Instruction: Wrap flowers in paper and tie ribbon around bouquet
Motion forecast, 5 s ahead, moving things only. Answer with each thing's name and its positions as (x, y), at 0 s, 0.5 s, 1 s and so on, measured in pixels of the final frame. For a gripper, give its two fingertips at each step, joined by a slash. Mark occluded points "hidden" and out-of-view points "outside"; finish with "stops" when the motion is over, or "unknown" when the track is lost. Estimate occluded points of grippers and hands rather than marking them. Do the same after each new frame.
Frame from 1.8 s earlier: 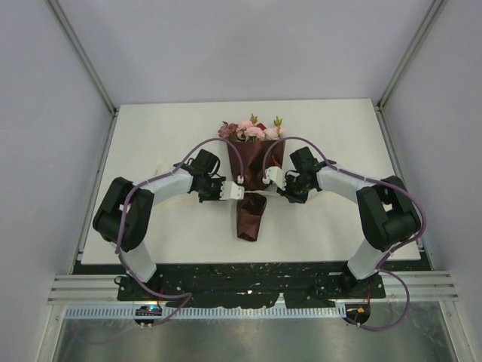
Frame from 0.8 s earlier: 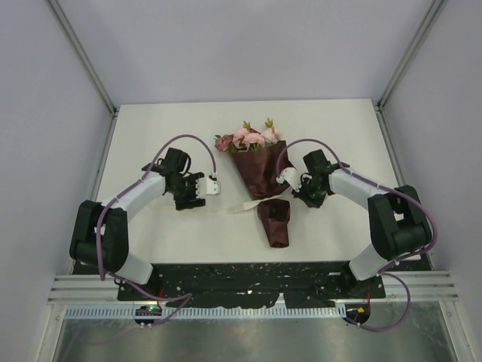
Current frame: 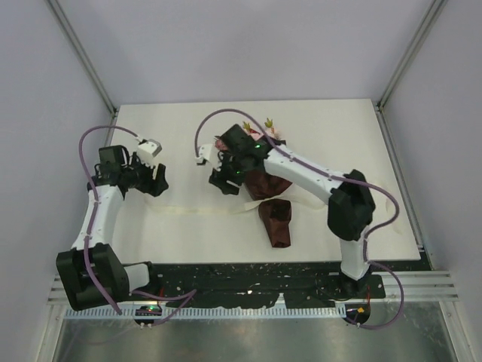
cream ribbon: (273, 198) (273, 198) (273, 198) (276, 198) (276, 198) (273, 198) (270, 198) (268, 200) (271, 201) (274, 201) (265, 189)
robot's left gripper: (153, 178)/(168, 186) (148, 190)/(164, 194) (148, 191)/(164, 194) (162, 187)/(175, 198) (209, 188)/(213, 205) (223, 191)/(224, 194) (213, 177)/(213, 177) (202, 166)/(202, 166) (220, 177)/(220, 177) (233, 180)/(233, 180) (231, 188)/(231, 188)
robot's right gripper: (225, 193)/(228, 177) (218, 216)/(220, 201) (217, 210)/(217, 210) (223, 198)/(223, 198) (229, 198)/(229, 198) (229, 197)/(229, 196) (265, 185)/(272, 174) (347, 188)/(359, 179) (385, 209)/(404, 201) (383, 210)/(383, 210) (311, 133)/(311, 133)

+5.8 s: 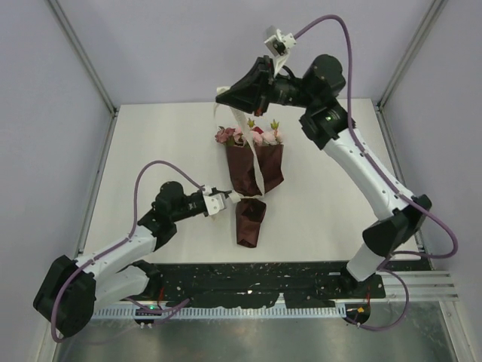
cream ribbon: (249, 167) (221, 188) (221, 189) (221, 189) (220, 191) (220, 193) (219, 195) (219, 195) (218, 195) (229, 196) (242, 195)
robot's left gripper: (232, 193)/(232, 193) (232, 197)/(232, 197) (235, 185)/(235, 186) (235, 181)/(235, 181) (188, 165)/(198, 181) (176, 163)/(186, 176) (180, 153)/(186, 164) (186, 166)/(183, 181) (180, 164)/(180, 164) (181, 186)/(181, 186) (243, 223)/(243, 223)
robot's right gripper: (215, 99)/(215, 99) (181, 137)/(186, 129) (249, 178)/(254, 166) (236, 194)/(241, 186) (241, 194)/(241, 194) (244, 197)/(244, 197) (243, 196)/(243, 195) (242, 193)/(242, 193) (243, 192)/(243, 191) (251, 183)/(252, 182) (249, 172)/(249, 172)

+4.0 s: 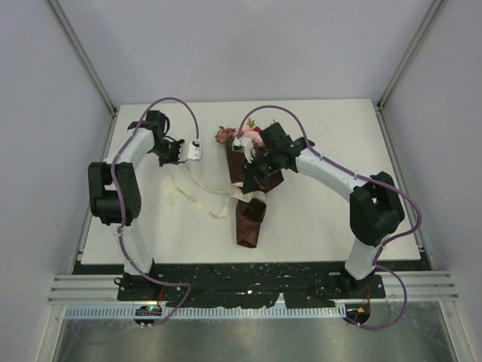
cream ribbon: (218, 195) (230, 196) (243, 195) (251, 195) (253, 195) (252, 196) (252, 197) (253, 198) (253, 199) (251, 201) (250, 203)
robot's left gripper: (179, 164)/(179, 164) (183, 191)/(183, 191) (253, 218)/(253, 218) (310, 193)/(308, 197) (319, 184)/(311, 199) (329, 189)/(310, 207) (330, 196)/(305, 204) (304, 204)/(275, 211) (256, 184)/(238, 211) (186, 166)/(202, 187) (194, 185)/(202, 190)
robot's right gripper: (244, 191)/(244, 191) (252, 182)/(252, 182) (249, 172)/(249, 172) (256, 166)/(256, 166) (257, 169)/(257, 169) (257, 173)/(257, 172) (257, 176)/(257, 175) (256, 174)/(256, 174) (255, 174)/(255, 174) (234, 189)/(234, 189) (228, 215)/(228, 215)

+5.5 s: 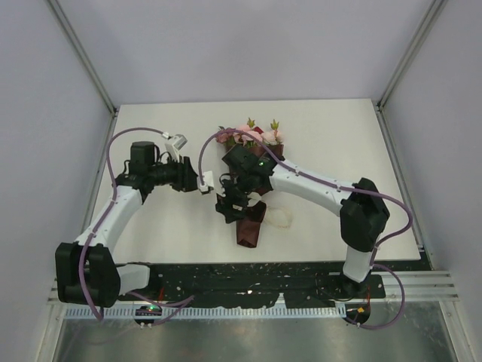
robot's left gripper: (202, 182)/(206, 184) (220, 185)/(225, 195) (231, 202)/(236, 211) (236, 204)/(237, 207) (232, 196)/(237, 202) (240, 203)/(240, 203) (233, 205)/(235, 207) (239, 209)/(239, 209) (235, 207)/(236, 208) (221, 192)/(227, 198) (248, 183)/(252, 187)
robot's right gripper: (227, 221)/(225, 204) (256, 186)/(257, 175) (250, 190)/(252, 180) (251, 194)/(253, 184) (252, 196)/(253, 188) (252, 195)/(253, 189) (252, 194)/(252, 191) (251, 193)/(251, 192) (251, 191)/(251, 191) (254, 194)/(254, 194) (258, 200)/(258, 200)

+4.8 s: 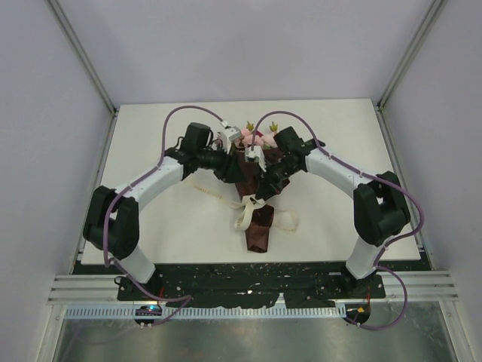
flower bouquet in maroon paper: (257, 179) (261, 184) (261, 184) (263, 184) (264, 184) stops
cream ribbon: (252, 208) (258, 213) (258, 213) (260, 214) (262, 215) (263, 215) (262, 213) (259, 209) (263, 211) stops
robot's left gripper: (242, 176)/(247, 180) (253, 193)/(256, 195) (263, 196)/(265, 197) (265, 206)/(268, 207) (266, 209)/(268, 211) (268, 208)/(272, 210) (264, 204)/(265, 205) (265, 197)/(268, 199) (270, 200)/(272, 202) (271, 206)/(275, 210) (273, 209)/(273, 210)
robot's right gripper: (256, 198)/(256, 198) (263, 203)/(263, 202) (266, 201)/(266, 201) (270, 205)/(270, 205) (270, 207)/(270, 207) (271, 208)/(271, 208) (272, 208)/(272, 208) (271, 207)/(271, 207) (274, 207)/(274, 207) (275, 210)/(275, 209) (276, 212)/(276, 212)

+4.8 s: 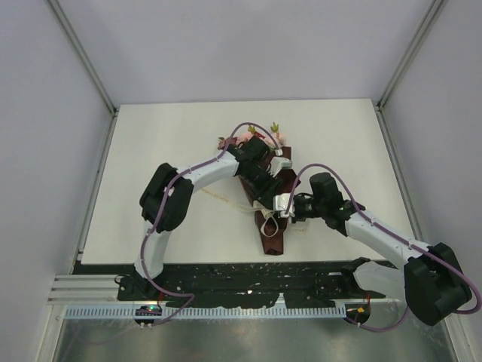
cream ribbon: (264, 212) (265, 212) (264, 210) (262, 208) (262, 208) (262, 208) (262, 207) (261, 206) (257, 205) (253, 201) (250, 197)
robot's left gripper: (271, 208)/(275, 211) (272, 202)/(272, 202) (268, 199)/(268, 199) (268, 195)/(268, 195) (267, 195)/(267, 195) (267, 194)/(267, 194) (259, 188)/(260, 188) (243, 191)/(243, 191) (226, 188)/(226, 188) (215, 183)/(215, 183) (209, 179)/(209, 179)
robot's right gripper: (275, 211)/(275, 211) (276, 213)/(276, 213) (271, 202)/(272, 193) (273, 206)/(278, 188) (268, 217)/(276, 202) (268, 212)/(273, 205) (277, 211)/(277, 211) (285, 216)/(285, 216) (291, 219)/(291, 219) (297, 221)/(297, 220) (296, 215)/(297, 215)

